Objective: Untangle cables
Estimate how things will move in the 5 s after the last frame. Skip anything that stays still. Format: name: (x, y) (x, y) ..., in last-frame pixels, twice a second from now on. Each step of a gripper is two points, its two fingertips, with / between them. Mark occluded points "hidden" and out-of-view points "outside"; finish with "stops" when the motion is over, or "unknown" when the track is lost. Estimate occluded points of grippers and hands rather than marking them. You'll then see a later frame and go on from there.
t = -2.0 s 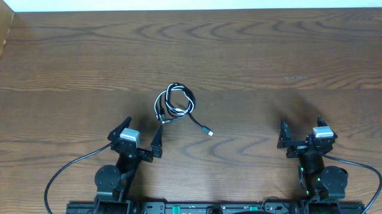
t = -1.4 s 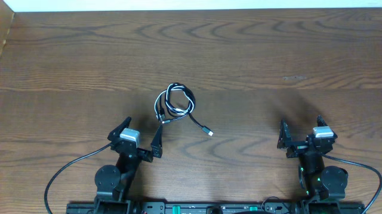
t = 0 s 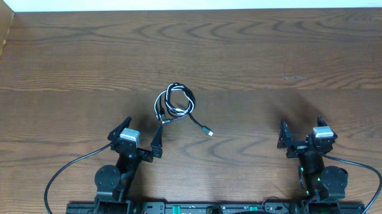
robot's left gripper: (133, 118)/(163, 127) (131, 118)/(161, 126) (126, 114)/(157, 121) (126, 111)/(157, 117) (134, 97)/(164, 98) (154, 102)/(156, 102) (158, 102)/(159, 101) (155, 101)/(156, 101) (153, 98)/(158, 97) (153, 94)/(158, 92) (150, 114)/(157, 111)
robot's right gripper: (283, 120)/(316, 117) (283, 120)/(316, 117) (283, 120)/(316, 117) (283, 120)/(316, 117) (283, 120)/(316, 117) (283, 120)/(316, 117) (283, 120)/(316, 117) (287, 118)/(321, 117) (286, 114)/(321, 110) (275, 96)/(307, 88) (255, 78)/(282, 68)

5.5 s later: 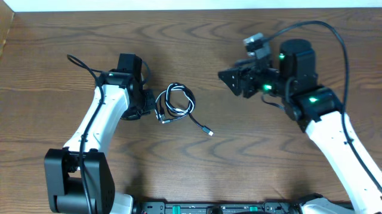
black cable: (179, 106) (179, 106) (179, 106) (179, 106) (176, 107) (175, 108) (174, 114) (171, 126) (171, 127) (173, 125) (176, 124)
white cable: (175, 103) (175, 103) (175, 103) (174, 103) (171, 103) (171, 103) (168, 110) (165, 121) (166, 122) (168, 121) (171, 120)
robot's left gripper: (147, 111)/(148, 110) (147, 112)/(148, 112) (147, 111)/(148, 111) (147, 111)/(148, 111) (145, 111)/(149, 110) (144, 112)/(149, 110) (144, 112)/(149, 110) (142, 112)/(149, 110) (144, 113)/(150, 111) (151, 124)/(158, 122) (154, 123)/(163, 120)
robot's right gripper: (218, 74)/(230, 67) (198, 86)/(203, 84) (189, 98)/(195, 97) (188, 102)/(195, 101) (182, 107)/(190, 105) (183, 98)/(198, 94) (183, 106)/(185, 105) (179, 118)/(181, 117) (179, 114)/(184, 112) (181, 113)/(185, 112) (185, 112)/(185, 112)

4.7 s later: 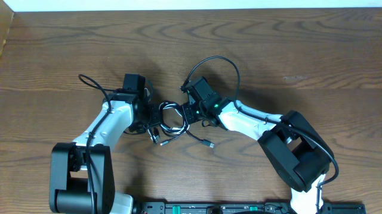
black cable: (175, 124) (176, 124) (176, 124) (176, 124) (176, 124) (176, 120) (177, 115) (178, 112) (182, 115) (194, 121) (194, 121)
white cable: (171, 121) (172, 119) (172, 119) (172, 119) (173, 118) (173, 115) (174, 110) (175, 107) (180, 109) (195, 116) (196, 116)
robot's left gripper: (152, 124)/(160, 121) (158, 121)/(168, 117) (158, 119)/(168, 116) (163, 119)/(170, 117) (163, 123)/(170, 121) (165, 123)/(166, 122) (162, 110)/(163, 110) (167, 108)/(168, 108) (170, 108)/(171, 108) (185, 114)/(185, 114) (186, 114)/(186, 114)
robot's right gripper: (183, 112)/(185, 112) (185, 112)/(185, 112) (185, 112)/(185, 112) (185, 112)/(185, 112) (185, 112)/(185, 112) (185, 112)/(185, 112) (185, 109)/(185, 109) (184, 102)/(188, 102) (194, 88)/(197, 89) (211, 78)/(217, 84) (205, 92)/(207, 93)

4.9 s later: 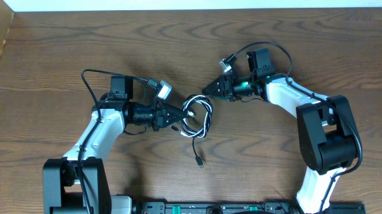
black cable: (195, 121) (192, 119) (190, 118) (190, 118) (190, 118) (189, 117) (188, 117) (184, 117) (183, 118) (186, 116) (190, 116)
white cable: (196, 117) (193, 114) (191, 112) (190, 113) (190, 112) (189, 110) (187, 110) (185, 111) (184, 112) (186, 109) (189, 109)
robot's left gripper: (186, 114)/(186, 114) (183, 110)/(184, 110) (182, 109)/(183, 110) (182, 109)/(183, 110) (182, 109)/(183, 110) (182, 110)/(183, 110) (182, 109)/(182, 110) (181, 109)/(182, 110) (181, 109)/(182, 109) (181, 109)/(181, 109) (174, 109)/(175, 109)
robot's right gripper: (203, 92)/(208, 94) (211, 91)/(217, 88) (196, 107)/(202, 94) (191, 114)/(193, 104) (188, 117)/(189, 103) (188, 113)/(190, 96) (183, 111)/(185, 94) (181, 112)/(185, 102) (182, 112)/(185, 103) (175, 118)/(179, 102) (176, 115)/(179, 101)

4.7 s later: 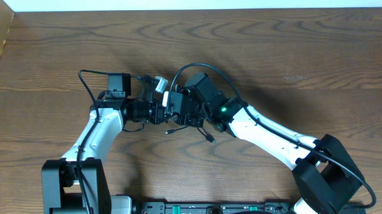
black cable: (188, 114) (192, 117) (195, 120) (212, 131) (220, 135) (222, 135) (221, 133) (216, 127) (213, 124) stops
white cable: (186, 107) (191, 111) (196, 115) (214, 125) (222, 131) (224, 133) (223, 131) (218, 124) (215, 120) stops
robot's left gripper: (181, 109)/(181, 109) (172, 108)/(173, 108) (183, 115)/(183, 115) (205, 127)/(205, 127) (209, 129)/(209, 130) (215, 134)/(215, 135) (215, 132)/(215, 133) (212, 126)/(212, 126) (206, 120)/(206, 121) stops
robot's right gripper: (175, 117)/(178, 100) (176, 117)/(179, 104) (210, 82)/(219, 77) (228, 80)/(237, 80) (218, 88)/(224, 88) (215, 95)/(215, 96) (210, 99)/(209, 99) (207, 102)/(206, 102) (204, 103)/(204, 103) (206, 93)/(206, 93) (198, 93)/(198, 93)

